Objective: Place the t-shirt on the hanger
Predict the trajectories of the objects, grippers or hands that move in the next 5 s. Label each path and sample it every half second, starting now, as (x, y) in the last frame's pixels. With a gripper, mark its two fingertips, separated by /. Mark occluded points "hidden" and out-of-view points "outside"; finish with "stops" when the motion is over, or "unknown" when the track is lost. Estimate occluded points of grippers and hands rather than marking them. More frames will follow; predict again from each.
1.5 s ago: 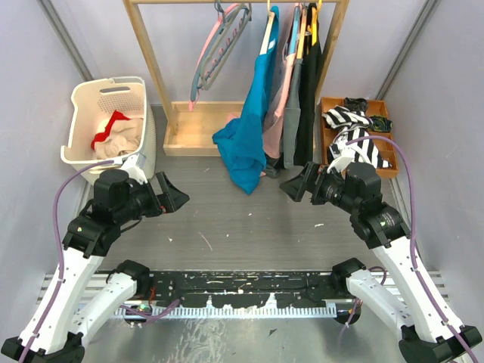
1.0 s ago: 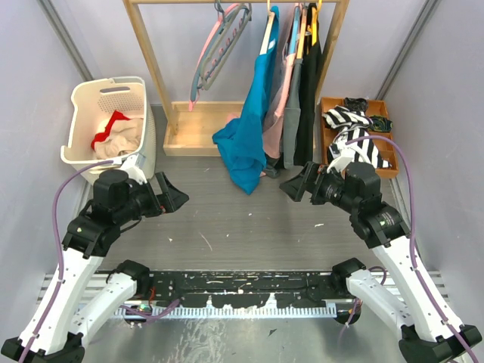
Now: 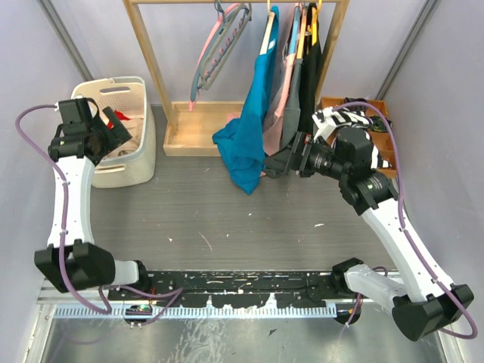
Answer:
beige t-shirt: (119, 140) (119, 140) (119, 140) (112, 124) (115, 104) (159, 144) (193, 187) (218, 204) (232, 224) (227, 226) (223, 226)
robot's left gripper: (104, 152)/(127, 136) (106, 155)/(124, 144) (118, 146)/(118, 146) (103, 108)/(103, 108) (101, 72)/(101, 72) (132, 90)/(132, 90) (185, 167)/(185, 167) (217, 163)/(217, 163) (208, 204)/(208, 204) (187, 207)/(197, 205) (177, 210)/(190, 207)
robot's right gripper: (265, 161)/(282, 163) (269, 175)/(286, 175) (269, 179)/(287, 179) (270, 180)/(287, 179) (273, 182)/(291, 181) (278, 180)/(297, 179) (281, 187)/(300, 186) (284, 185)/(304, 185) (276, 198)/(295, 200) (264, 219)/(282, 222) (252, 231)/(265, 230)

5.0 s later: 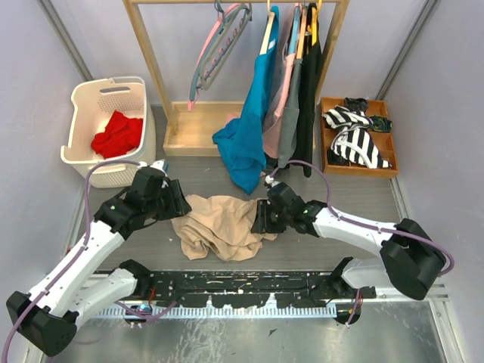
beige t-shirt: (223, 226) (244, 218) (265, 210) (265, 212) (265, 212) (253, 210) (237, 207) (228, 206) (226, 206) (225, 206) (222, 203)
robot's left gripper: (176, 210)/(190, 208) (173, 212)/(188, 209) (174, 210)/(189, 207) (191, 228)/(204, 225) (211, 230)/(211, 230) (195, 191)/(195, 191) (171, 151)/(171, 151) (179, 155)/(179, 155) (180, 155)/(180, 155) (178, 155)/(178, 155) (175, 155)/(175, 155)
robot's right gripper: (254, 230)/(262, 230) (273, 200)/(273, 200) (322, 182)/(322, 182) (319, 193)/(319, 193) (316, 193)/(317, 193) (319, 188)/(319, 188) (307, 188)/(320, 191) (258, 213)/(272, 208) (211, 239)/(225, 229) (182, 231)/(202, 222) (185, 226)/(189, 225)

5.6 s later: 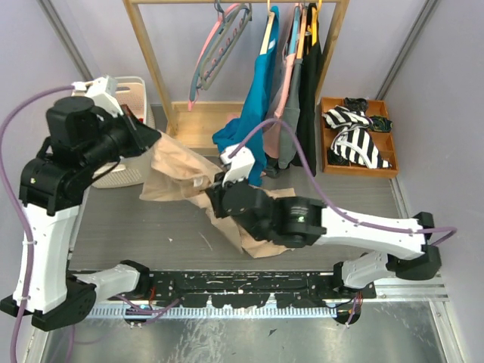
beige t-shirt: (217, 198) (205, 172) (217, 203) (219, 215) stops
robot's left gripper: (158, 133)/(158, 133) (138, 95)/(138, 95) (172, 180)/(172, 180) (184, 200)/(184, 200) (175, 198)/(186, 194) (167, 190)/(179, 187) (165, 192)/(181, 187) stops
robot's right gripper: (209, 189)/(210, 189) (242, 134)/(243, 133) (245, 200)/(246, 200) (248, 210)/(249, 210) (249, 211)/(253, 210) (241, 199)/(260, 192) (210, 148)/(229, 141) (174, 104)/(195, 98) (178, 77)/(201, 75) (201, 75)/(214, 75) (212, 78)/(218, 78)

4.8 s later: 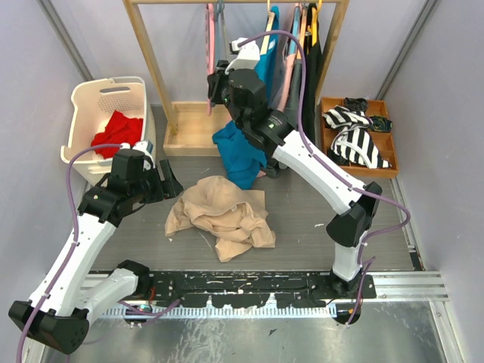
grey hanger: (225, 42) (228, 42) (232, 42) (231, 42) (230, 42) (231, 42) (239, 42) (241, 42) (241, 42) (241, 42) (222, 42)
pink hanger: (210, 54) (213, 54) (218, 54) (218, 54) (218, 54) (218, 54) (222, 54) (226, 54) (221, 54) (221, 54) (189, 50)
blue hanger: (216, 48) (218, 48) (223, 49) (223, 49) (223, 49) (223, 49) (229, 49) (232, 49) (231, 47) (230, 45) (213, 47)
robot's right gripper: (209, 78)/(216, 78) (216, 76)/(222, 77) (216, 76)/(226, 77) (221, 74)/(230, 74) (217, 72)/(224, 73) (217, 72)/(223, 73) (224, 75)/(228, 75) (230, 70)/(234, 70) (226, 66)/(230, 66) (225, 61)/(229, 61) (208, 68)/(211, 67)

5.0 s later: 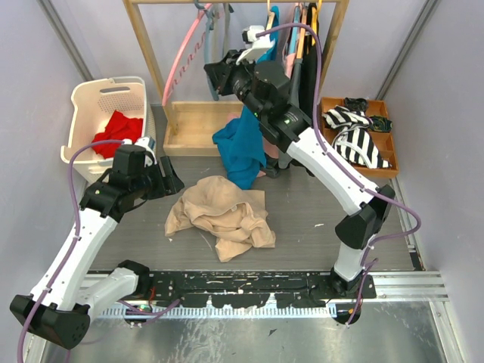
grey hanger: (220, 42) (212, 42) (206, 43) (202, 43) (207, 43) (206, 44) (203, 42) (202, 41) (203, 39) (206, 37) (209, 34)
pink hanger: (186, 50) (196, 53) (196, 54) (193, 54) (198, 53) (195, 52) (192, 50) (191, 50) (191, 50) stops
blue hanger: (211, 48) (203, 49) (201, 49) (197, 49) (200, 49) (198, 48) (195, 47) (194, 47) (194, 47) (196, 48) (198, 48)
robot's left gripper: (165, 189)/(182, 184) (165, 189)/(182, 184) (164, 188)/(182, 184) (163, 189)/(181, 185) (163, 189)/(181, 185) (161, 190)/(185, 184) (160, 190)/(185, 184) (158, 190)/(183, 185) stops
robot's right gripper: (206, 67)/(209, 67) (199, 74)/(215, 71) (210, 67)/(228, 65) (211, 74)/(223, 74) (220, 84)/(235, 83) (207, 82)/(225, 78) (184, 77)/(203, 73) (171, 80)/(190, 76) (169, 73)/(181, 71) (176, 72)/(179, 72) (182, 69)/(186, 69)

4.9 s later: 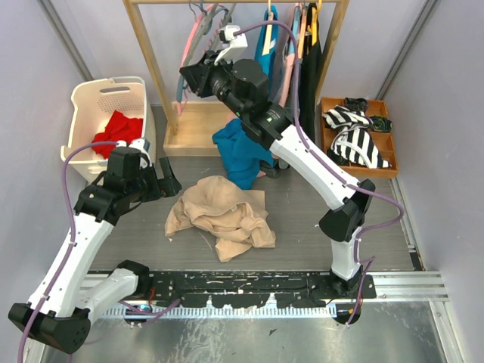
grey hanger: (209, 35) (212, 31) (224, 47) (234, 97) (240, 154) (237, 190) (226, 190) (218, 188) (209, 191) (204, 195) (197, 197)
pink hanger: (193, 53) (197, 54) (204, 54) (208, 54) (203, 54) (196, 53) stops
blue hanger: (197, 48) (205, 49) (209, 50) (214, 50) (211, 50) (204, 50) stops
robot's left gripper: (154, 191)/(180, 186) (154, 191)/(179, 186) (153, 190)/(178, 184) (148, 183)/(174, 179) (158, 183)/(181, 179) (164, 182)/(185, 183) (176, 180)/(192, 186) (182, 169)/(197, 175) (189, 166)/(206, 172) (197, 165)/(207, 168) (189, 163)/(200, 166)
robot's right gripper: (182, 70)/(185, 70) (188, 72)/(191, 71) (208, 93)/(211, 92) (234, 142)/(236, 140) (259, 198)/(260, 196) (259, 223)/(259, 221) (248, 217)/(249, 216) (239, 213)/(239, 213) (229, 212)/(229, 211) (224, 215)/(224, 214) (229, 205)/(236, 197)

